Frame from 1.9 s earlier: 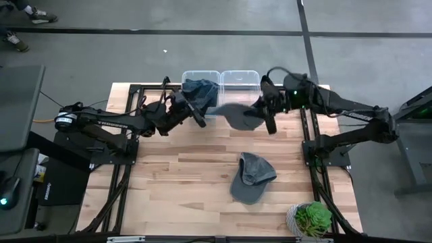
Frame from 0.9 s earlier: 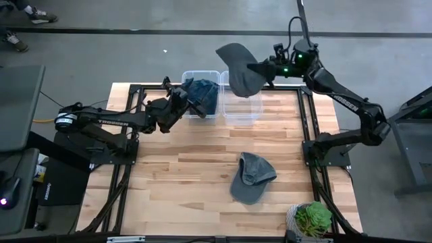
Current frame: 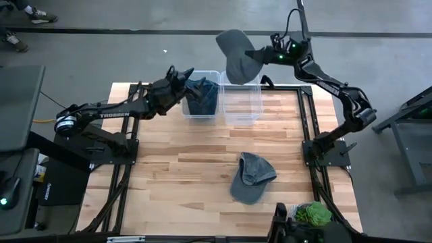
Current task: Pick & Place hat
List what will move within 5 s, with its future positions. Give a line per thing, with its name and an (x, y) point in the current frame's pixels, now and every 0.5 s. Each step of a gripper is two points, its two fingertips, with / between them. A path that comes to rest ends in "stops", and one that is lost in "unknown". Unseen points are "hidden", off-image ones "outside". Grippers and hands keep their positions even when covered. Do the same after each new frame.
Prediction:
gray baseball cap: (240, 57) (244, 68) (244, 72) (243, 77) (243, 82) (246, 89) (245, 93) (247, 96) (247, 98) (247, 98) (244, 100)
robot's left gripper: (196, 70)/(206, 77) (197, 71)/(206, 77) (198, 73)/(207, 79) (200, 76)/(208, 81) (200, 76)/(208, 81) stops
robot's right gripper: (245, 53)/(245, 53) (253, 64)/(253, 64) (250, 78)/(250, 78) (250, 82)/(250, 83) (252, 78)/(252, 78) (252, 85)/(252, 85) (250, 89)/(250, 89) (249, 89)/(249, 91) stops

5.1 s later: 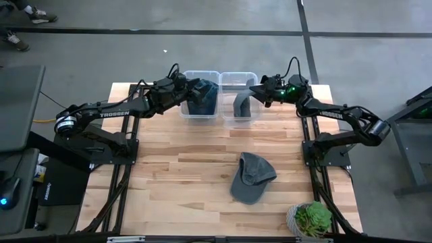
gray baseball cap: (244, 101) (235, 102) stops
robot's left gripper: (201, 80)/(209, 84) (201, 80)/(209, 85) (202, 81)/(209, 85) (205, 89)/(211, 93) (209, 102)/(215, 106) (211, 126)/(217, 130) (221, 152)/(228, 156) (229, 169)/(236, 174) (232, 173)/(240, 178) (238, 168)/(245, 173) (238, 167)/(246, 173)
robot's right gripper: (249, 88)/(249, 93) (254, 86)/(254, 91) (254, 79)/(253, 80) (267, 82)/(262, 77) (274, 113)/(267, 104) (270, 137)/(267, 128) (275, 143)/(278, 135) (280, 150)/(286, 143) stops

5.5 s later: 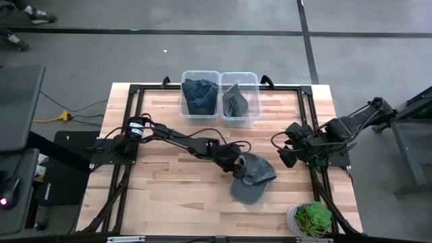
robot's left gripper: (237, 172)/(244, 177) (238, 176)/(240, 177) (240, 169)/(240, 169) (239, 170)/(239, 170) (239, 168)/(239, 168) (239, 167)/(239, 167) (235, 169)/(235, 169) stops
robot's right gripper: (278, 152)/(285, 144) (279, 152)/(285, 144) (279, 158)/(283, 148) (268, 152)/(268, 140) (260, 155)/(257, 146) (251, 159)/(246, 152) (250, 152)/(246, 143) (246, 160)/(240, 151) (245, 170)/(238, 162) (241, 167)/(239, 164) (241, 167)/(241, 167)

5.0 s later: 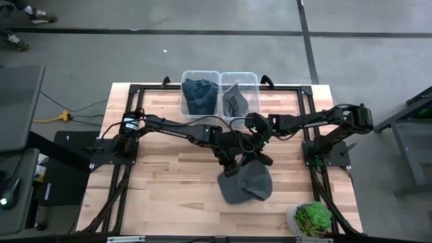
washed gray baseball cap: (246, 180) (245, 165) (244, 151) (243, 131) (241, 87) (239, 66) (241, 72) (242, 79) (242, 87) (241, 93) (240, 94)
robot's left gripper: (237, 171)/(237, 171) (226, 164)/(228, 171) (212, 131)/(217, 140) (197, 113)/(203, 119) (193, 94)/(198, 99) (181, 78)/(186, 82) (180, 73)/(185, 77) stops
robot's right gripper: (241, 167)/(241, 167) (243, 166)/(243, 166) (244, 153)/(244, 152) (249, 115)/(249, 115) (252, 66)/(252, 66) (251, 53)/(251, 53) (257, 63)/(257, 63) (255, 72)/(255, 72) (255, 81)/(255, 81) (254, 88)/(254, 88) (251, 93)/(252, 94)

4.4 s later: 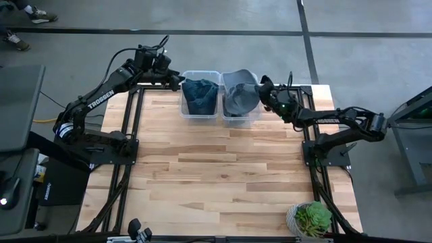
robot's right gripper: (254, 87)/(254, 87) (252, 93)/(252, 94) (249, 92)/(250, 92) (248, 92)/(249, 93) (252, 89)/(255, 89) (263, 73)/(265, 71) (255, 71)/(255, 70) (239, 87)/(239, 87) (231, 100)/(231, 100) (224, 102)/(224, 102) (222, 104)/(222, 104)

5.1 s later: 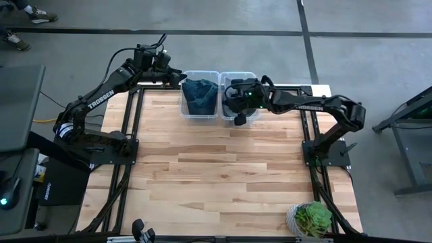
robot's left gripper: (182, 72)/(187, 75) (182, 72)/(187, 75) (182, 72)/(187, 75) (182, 72)/(187, 75) (179, 71)/(183, 76) (180, 98)/(181, 103) (181, 117)/(183, 122) (168, 113)/(168, 118) (166, 115)/(166, 120) (169, 121)/(171, 127) (168, 119)/(170, 125)
robot's right gripper: (222, 103)/(222, 103) (226, 97)/(226, 97) (228, 98)/(228, 98) (228, 89)/(228, 89) (237, 80)/(237, 80) (254, 97)/(254, 97) (264, 113)/(264, 113) (282, 114)/(282, 114) (285, 117)/(285, 117) (277, 123)/(277, 123) (279, 118)/(279, 118)

